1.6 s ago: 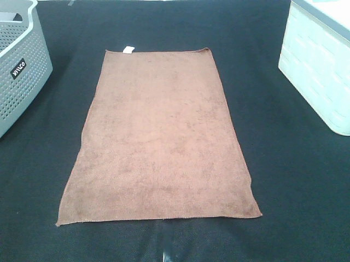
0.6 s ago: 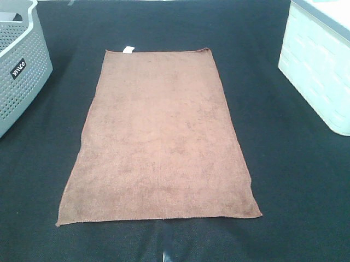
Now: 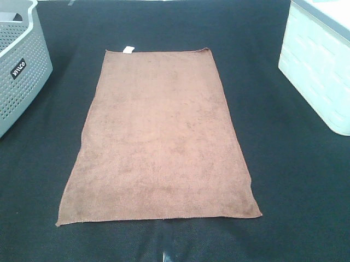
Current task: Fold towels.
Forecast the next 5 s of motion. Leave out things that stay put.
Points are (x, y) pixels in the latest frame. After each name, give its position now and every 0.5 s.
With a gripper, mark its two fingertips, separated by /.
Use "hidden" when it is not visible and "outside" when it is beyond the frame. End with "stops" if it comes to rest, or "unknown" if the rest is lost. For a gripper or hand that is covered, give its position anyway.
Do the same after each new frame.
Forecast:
left gripper: outside outside outside outside outside outside outside (15, 142)/(2, 158) (68, 176)/(34, 200) (83, 178)/(53, 199) (102, 178)/(76, 193)
right gripper: outside outside outside outside outside outside outside (319, 158)/(348, 176) (283, 179)/(326, 193) (259, 181)/(296, 196) (244, 179)/(275, 195)

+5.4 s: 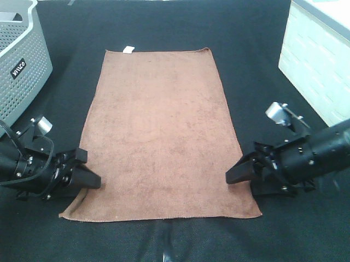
brown towel: (160, 139) (159, 139) (155, 158) (153, 160) (153, 121) (152, 105) (153, 93) (155, 93) (154, 96) stops
left gripper: (101, 183)/(86, 191) (88, 183)/(83, 188) (63, 209)/(60, 215) (54, 205)/(52, 211) (72, 120)/(70, 124) (88, 67)/(86, 70) (102, 53)/(100, 55) (108, 55)/(105, 58) (114, 56)/(102, 62) (121, 66)/(100, 73) (116, 79)/(90, 85)
right gripper: (226, 179)/(252, 191) (237, 186)/(246, 192) (254, 211)/(257, 216) (257, 200)/(260, 206) (237, 114)/(240, 117) (226, 67)/(229, 70) (216, 54)/(219, 56) (215, 62)/(219, 65) (212, 62)/(224, 66) (211, 64)/(230, 69) (217, 77)/(237, 83)

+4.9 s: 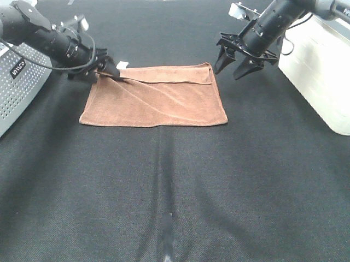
brown towel: (154, 97) (154, 97) (154, 97) (154, 97) (155, 97) (157, 106) (159, 128) (158, 116) (158, 109) stops
left gripper: (119, 75)/(94, 81) (107, 89)/(80, 98) (97, 103)/(69, 114) (98, 108)/(72, 118) (96, 114)/(82, 119) (90, 132)/(87, 133) (80, 150)/(77, 151) (84, 116)/(82, 117) (91, 98)/(83, 101) (99, 93)/(82, 101) (107, 94)/(83, 104)
right gripper: (215, 73)/(236, 78) (220, 90)/(242, 96) (223, 105)/(245, 112) (213, 106)/(232, 114) (214, 112)/(225, 116) (225, 125)/(229, 125) (238, 147)/(241, 147) (232, 116)/(236, 116) (225, 99)/(234, 102) (216, 96)/(237, 103) (214, 90)/(239, 98)

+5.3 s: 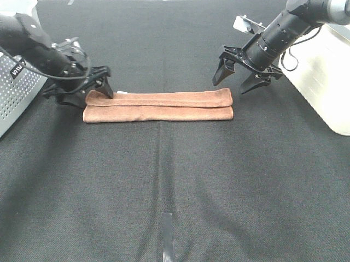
brown towel: (159, 106) (155, 104) (152, 101) (150, 99) (164, 103) (167, 104) stops
left gripper: (112, 97)/(85, 107) (119, 85)/(99, 92) (126, 72)/(114, 76) (136, 61)/(130, 63) (181, 78)/(176, 80) (191, 59)/(165, 75) (155, 40)/(129, 58) (116, 21)/(92, 40) (112, 25)/(86, 42) (105, 22)/(75, 35) outside
right gripper: (214, 85)/(241, 93) (216, 80)/(244, 89) (218, 76)/(247, 84) (220, 71)/(250, 80) (222, 67)/(252, 77) (219, 67)/(248, 77) (182, 78)/(208, 91) (142, 89)/(166, 106) (172, 84)/(194, 100) (201, 64)/(225, 77) (213, 34)/(242, 45)

